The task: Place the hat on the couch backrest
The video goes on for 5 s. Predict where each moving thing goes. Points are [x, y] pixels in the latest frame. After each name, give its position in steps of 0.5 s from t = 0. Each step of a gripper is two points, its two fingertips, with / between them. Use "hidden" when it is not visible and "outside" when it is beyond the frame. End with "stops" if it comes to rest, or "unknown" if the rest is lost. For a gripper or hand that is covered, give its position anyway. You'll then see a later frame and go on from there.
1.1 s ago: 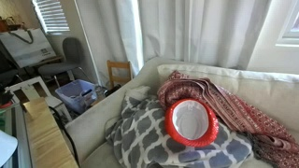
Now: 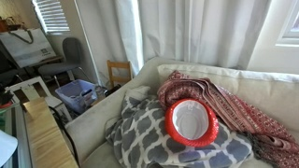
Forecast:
red sequined hat: [192, 122] [192, 122] [192, 122] [192, 122] [192, 122] [192, 122] [192, 123] [193, 123] [190, 115] [178, 95] [154, 66]
gripper: outside [140, 52]/[130, 48] [157, 82]/[146, 75] [158, 78]/[147, 72] [167, 88]/[153, 82] [176, 102]/[161, 96] [181, 110]/[169, 104] [179, 108]/[176, 107] [182, 102]/[181, 102] [164, 76]/[163, 76] [136, 45]/[135, 44]

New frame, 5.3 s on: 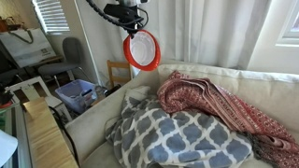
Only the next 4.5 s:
red sequined hat: [142, 50] [141, 50] [147, 47] [160, 41] [175, 41] [189, 46] [191, 52] [185, 58] [183, 61] [183, 61]
gripper: [133, 38]/[132, 38] [132, 39]/[131, 39] [133, 36]/[133, 36] [149, 25]/[148, 24] [170, 33]/[170, 33] [189, 37]/[188, 36] [183, 39]/[181, 37] [182, 53]/[174, 48] [174, 61]/[164, 56] [159, 74]/[149, 68]

